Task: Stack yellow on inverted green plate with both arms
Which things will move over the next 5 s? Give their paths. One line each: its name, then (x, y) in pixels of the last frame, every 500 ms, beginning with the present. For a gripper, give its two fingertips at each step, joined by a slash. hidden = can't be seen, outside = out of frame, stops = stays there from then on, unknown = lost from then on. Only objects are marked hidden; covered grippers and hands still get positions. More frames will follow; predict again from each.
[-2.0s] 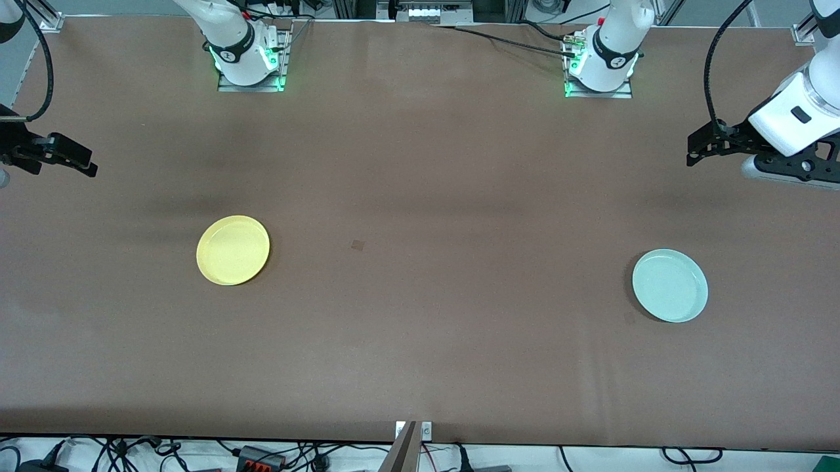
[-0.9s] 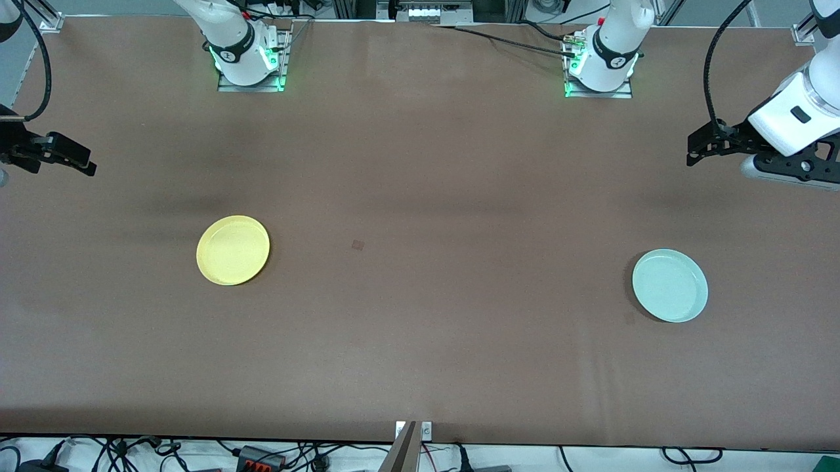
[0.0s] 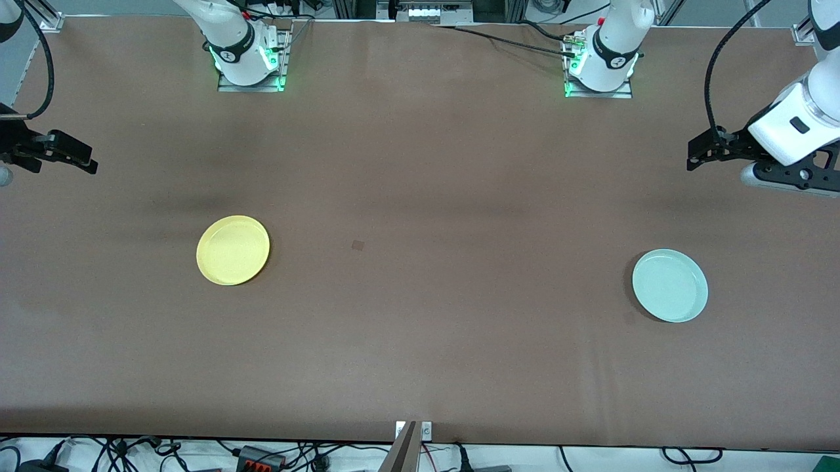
pale green plate: (669, 286) (669, 286) (669, 286) (669, 286) (669, 286) (669, 286) (668, 288) (672, 293) (677, 273) (626, 261) (591, 256)
robot's left gripper: (690, 167)/(742, 175) (702, 212)/(752, 217) (696, 258)/(739, 260) (691, 289)/(729, 300) (690, 291)/(723, 303) (691, 293)/(708, 299) (700, 297)/(701, 297) (710, 304)/(711, 304) (726, 286)/(727, 286) (672, 265)/(674, 265) (618, 248)/(619, 248)
robot's right gripper: (41, 168)/(93, 169) (45, 169)/(96, 170) (47, 169)/(98, 169) (45, 169)/(96, 169) (45, 168)/(96, 169) (47, 169)/(98, 170) (47, 169)/(99, 170) (62, 177)/(111, 177) (90, 202)/(134, 202) (125, 233)/(165, 232) (155, 247)/(191, 245)

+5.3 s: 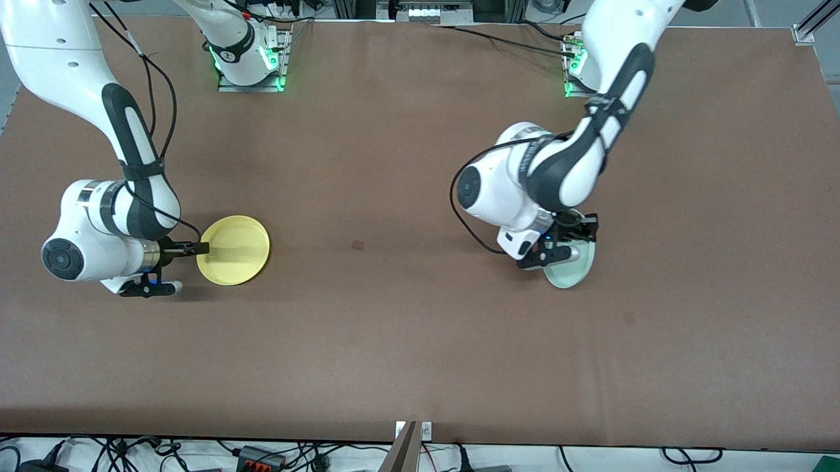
yellow plate: (234, 250) (234, 250) (239, 250) (238, 245) (238, 242) (238, 239) (241, 235) (278, 230) (340, 232) (403, 238) (443, 241)
pale green plate: (570, 253) (552, 248) (542, 244) (539, 244) (519, 244) (499, 244) (482, 244) stops
robot's left gripper: (592, 237)/(593, 237) (569, 229)/(570, 228) (560, 226)/(561, 225) (556, 223)/(557, 222) (532, 224)/(541, 219) (456, 225)/(485, 216) (462, 241)/(495, 232) (545, 247)/(584, 242) (601, 238)/(650, 235) (638, 208)/(689, 208) (690, 179)/(742, 185)
robot's right gripper: (174, 248)/(206, 247) (193, 247)/(213, 247) (204, 246)/(208, 246) (199, 241)/(200, 241) (191, 240)/(192, 240) (203, 236)/(205, 236) (199, 237)/(200, 237) (232, 234)/(233, 234) (303, 228)/(304, 228) (372, 237)/(372, 237) (409, 228)/(410, 228)

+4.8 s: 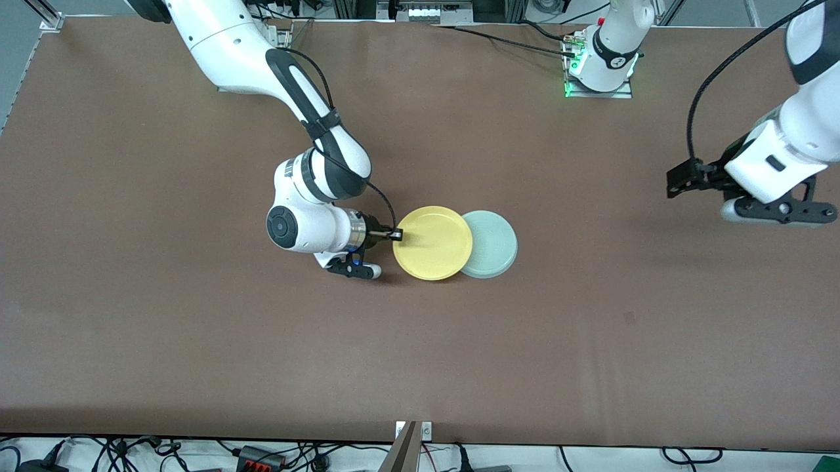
yellow plate: (432, 243) (457, 240) (471, 238) (477, 238) (478, 241) stops
robot's left gripper: (669, 194)/(721, 198) (708, 171)/(762, 177) (707, 163)/(761, 170) stops
robot's right gripper: (396, 234)/(397, 234) (420, 226)/(420, 226) (444, 226)/(444, 226) (441, 227)/(442, 228) (444, 230)/(444, 230) (450, 229)/(451, 230) (438, 231)/(460, 236) (410, 227)/(445, 233) (290, 221)/(332, 228) (201, 237)/(242, 243) (110, 239)/(154, 245)

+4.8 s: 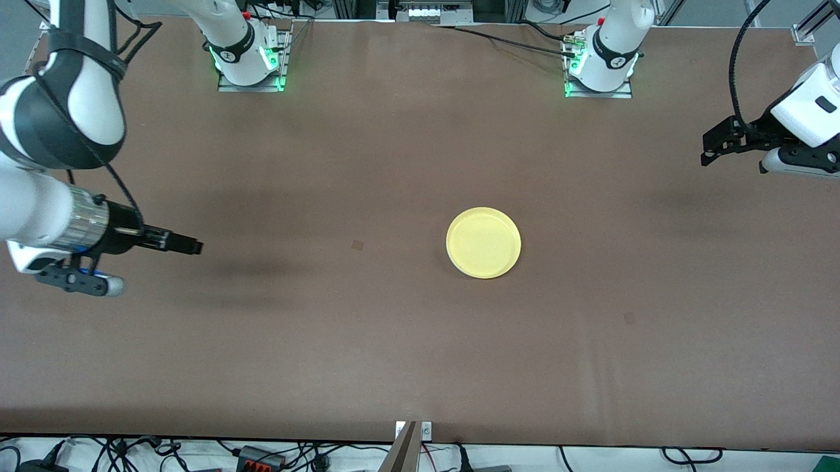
robot's right gripper: (156, 239)/(196, 248) (63, 232)/(112, 235) (33, 212)/(86, 213) (34, 206)/(88, 207) (54, 174)/(106, 176) (63, 155)/(113, 157) (63, 152)/(113, 154) (66, 149)/(116, 150) (65, 149)/(115, 150) (61, 147)/(111, 149) (58, 145)/(109, 147)

